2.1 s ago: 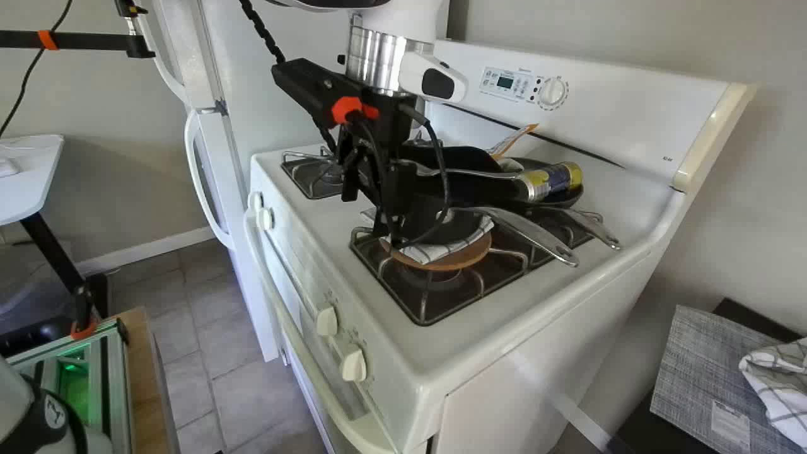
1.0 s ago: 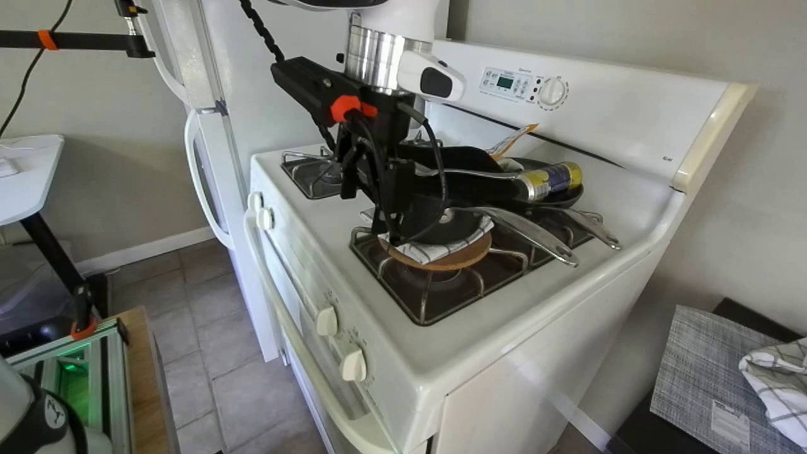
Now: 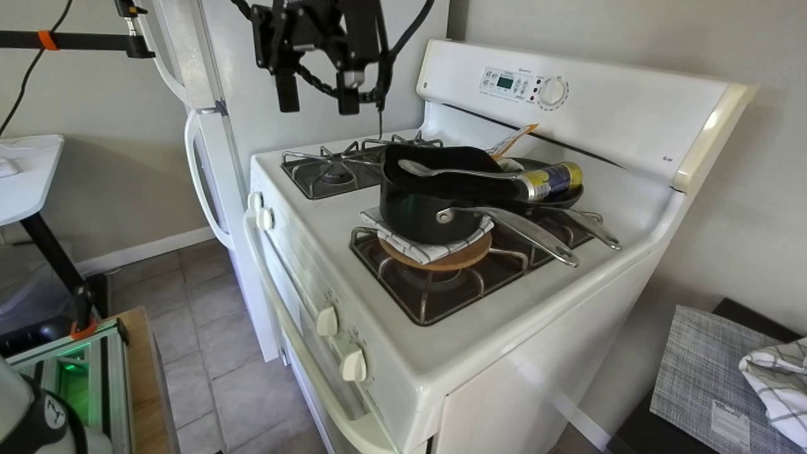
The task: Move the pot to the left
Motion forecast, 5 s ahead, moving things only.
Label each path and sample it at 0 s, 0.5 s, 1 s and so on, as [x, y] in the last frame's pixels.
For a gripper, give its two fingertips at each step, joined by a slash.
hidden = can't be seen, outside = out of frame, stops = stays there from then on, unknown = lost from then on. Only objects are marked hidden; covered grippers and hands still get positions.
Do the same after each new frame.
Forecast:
gripper: [351, 114]/[294, 114] outside/[348, 35] outside/[347, 33] [503, 33]/[387, 65] [499, 82]/[390, 104] [525, 133]/[435, 158] [523, 153]/[458, 173] [527, 198]/[459, 215] [512, 189]/[451, 205] [505, 182]/[447, 199] [503, 180]/[446, 197]

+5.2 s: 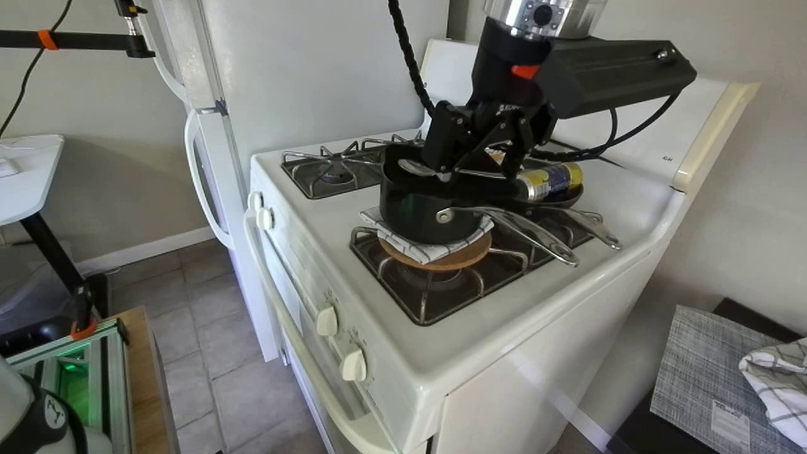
black saucepan with steel handle: [446, 199] [446, 199] [446, 199] [446, 198] [446, 199] [442, 195] [440, 193] [440, 189] [435, 177] [418, 149] [403, 112]
metal spoon: [446, 172] [446, 171] [446, 170] [448, 168] [447, 167] [444, 165] [442, 164] [440, 161] [434, 149] [417, 122] [400, 87]
gripper: [503, 180]/[446, 197] [507, 203]/[451, 222] [510, 239]/[455, 260] [500, 236]/[464, 249] [487, 245]/[483, 246] [477, 231]/[474, 231] [469, 230]/[465, 231] [473, 225]/[470, 225] [471, 197]/[468, 197] [448, 169]/[445, 169] [441, 117]/[438, 117]

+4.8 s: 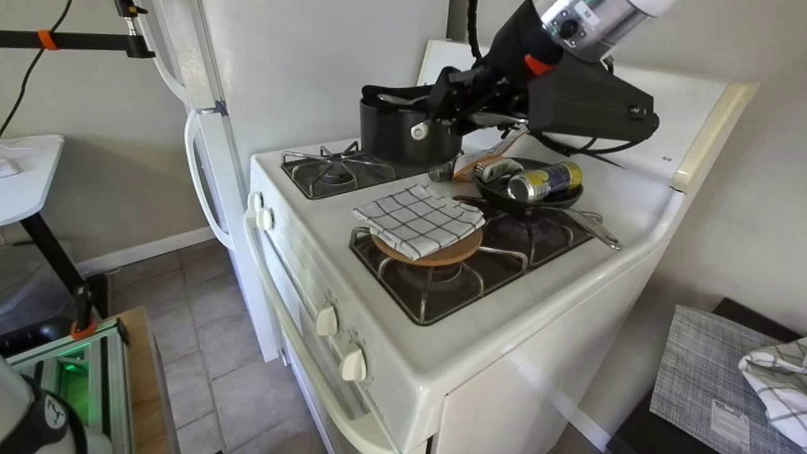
black saucepan with steel handle: [419, 126] [380, 92] [363, 94] [348, 98] [333, 108] [329, 117] [328, 124] [329, 130] [330, 134] stops
metal spoon: [417, 100] [375, 69] [358, 72] [343, 77] [329, 90] [325, 100] [324, 109] [326, 114] [328, 118] stops
gripper: [450, 138]/[447, 138] [412, 96]/[409, 96] [377, 88]/[374, 88] [378, 101]/[375, 101] [363, 116]/[361, 116] [354, 125]/[352, 125] [353, 134]/[350, 134] [349, 141]/[347, 141] [352, 146]/[350, 146] [353, 152]/[351, 152] [357, 150]/[351, 150]

